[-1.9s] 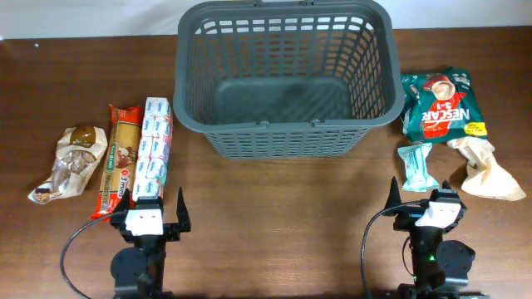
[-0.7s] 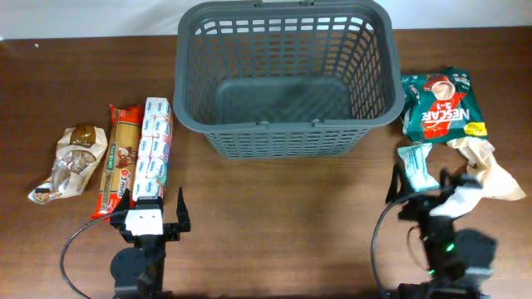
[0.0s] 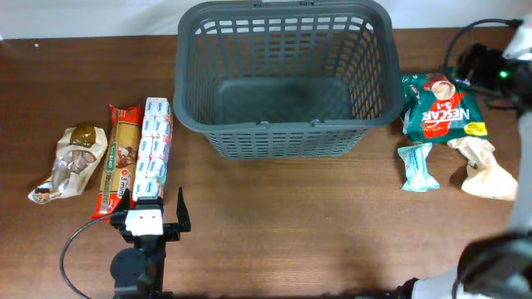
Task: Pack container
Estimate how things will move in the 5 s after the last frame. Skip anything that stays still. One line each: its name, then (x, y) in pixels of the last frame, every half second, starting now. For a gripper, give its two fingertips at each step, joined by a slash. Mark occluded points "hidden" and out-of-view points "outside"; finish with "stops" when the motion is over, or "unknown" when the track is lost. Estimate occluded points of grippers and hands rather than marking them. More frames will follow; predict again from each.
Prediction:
green Nescafe coffee bag: (443, 105) (443, 105) (441, 105) (451, 87) (448, 56) (410, 37) (352, 69) (302, 95) stops
robot's right gripper: (456, 60)/(500, 73) (411, 90)/(452, 93) (405, 105)/(442, 105) (427, 102)/(428, 103) (488, 18)/(488, 18) outside (296, 60)/(297, 59) (300, 101)/(303, 100) (345, 5)/outside (500, 91)/outside (467, 150)/(512, 153)

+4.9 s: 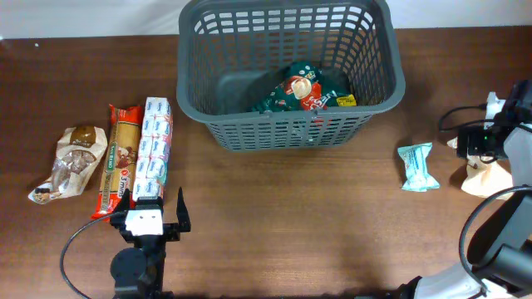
crumpled beige pouch: (487, 169) (485, 164) (512, 116) (381, 62) (276, 51) (249, 78) (248, 89) (247, 93) stops
small light teal packet: (417, 167) (417, 167) (417, 167) hidden (417, 167) (417, 167) (417, 167) (417, 167) (414, 167) (424, 146) (439, 41)
robot's right gripper: (465, 147)/(510, 150) (463, 166)/(495, 168) (512, 111)/(512, 112) outside (256, 57)/(256, 57) (243, 82)/(261, 70) outside (432, 100)/(465, 109) (403, 162)/(423, 167) (416, 156)/(416, 156) (463, 9)/(464, 9)

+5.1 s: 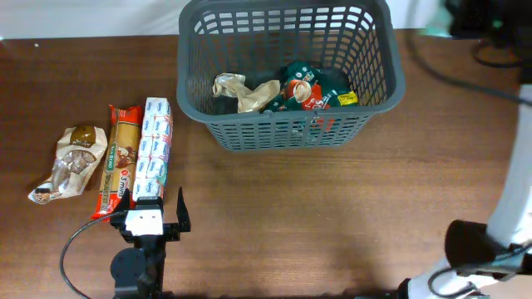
small light teal packet: (441, 17) (310, 40) (316, 62) (319, 70) stops
Kleenex tissue multipack: (153, 152) (153, 152) (153, 152) (153, 152) (153, 152) (153, 152) (153, 152) (155, 152) (157, 150) (145, 112) hidden
robot's left gripper: (133, 190)/(179, 189) (133, 190)/(179, 189) (133, 190)/(179, 189) (131, 188)/(177, 187) (123, 190)/(170, 184) (79, 141)/(127, 127) (115, 152)/(149, 147) (139, 158)/(164, 160) (157, 160)/(160, 160) (128, 85)/(130, 85) outside
robot's right gripper: outside (314, 45)/(314, 45) (303, 75)/(326, 60) outside (501, 54)/outside (465, 95)/(498, 119) stops

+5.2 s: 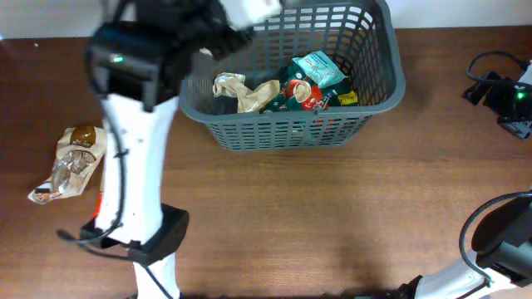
Kleenex tissue multipack: hidden (283, 66) (279, 80) (277, 81) stops
orange spaghetti packet: (119, 163) (119, 163) (119, 163) (119, 163) (118, 162) (117, 160) (113, 119) (145, 45) (290, 65) (280, 106) (276, 125)
robot's left gripper: (247, 3)/(248, 5) (269, 63)/(269, 64) (222, 9)/(245, 56) (52, 72)/(99, 88) (103, 165)/(137, 166) (121, 173)/(126, 173) (106, 112)/(108, 112) outside (261, 74)/(261, 75) (258, 71)/(265, 105) (76, 7)/(115, 32)

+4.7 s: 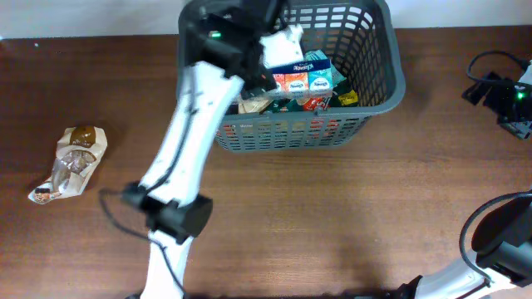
brown and cream snack bag: (72, 164) (72, 164) (72, 164) (72, 164) (75, 164) hidden hidden (284, 35) (279, 41) (274, 47) (270, 51)
robot's left gripper: (244, 41)/(259, 82) outside/(38, 66) (44, 159)/(84, 156) (55, 175)/(92, 171) (79, 177)/(82, 177) (44, 93)/(44, 93) outside (256, 35)/(256, 35) (247, 27)/(267, 63) outside/(147, 18) outside/(25, 64)

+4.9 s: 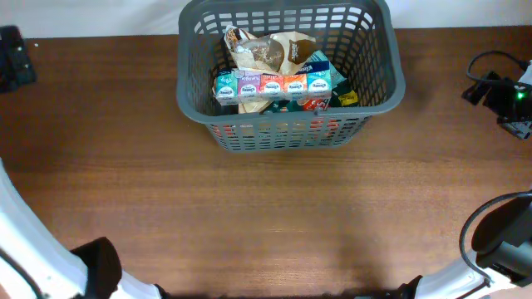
robot's left gripper: outside/(15, 49) (30, 130)/(79, 115) (41, 140)/(88, 125) (41, 140)/(88, 125) (41, 141)/(89, 125) (42, 141)/(89, 125) (41, 141)/(89, 125) (43, 137)/(91, 123) (109, 66)/(171, 78) (136, 157)/(188, 164) (137, 178)/(185, 180)
robot's right gripper: (465, 95)/(497, 119) (465, 95)/(497, 119) (480, 79)/(518, 103) (458, 110)/(530, 106) (417, 174)/(473, 177) (389, 192)/(433, 194) stops

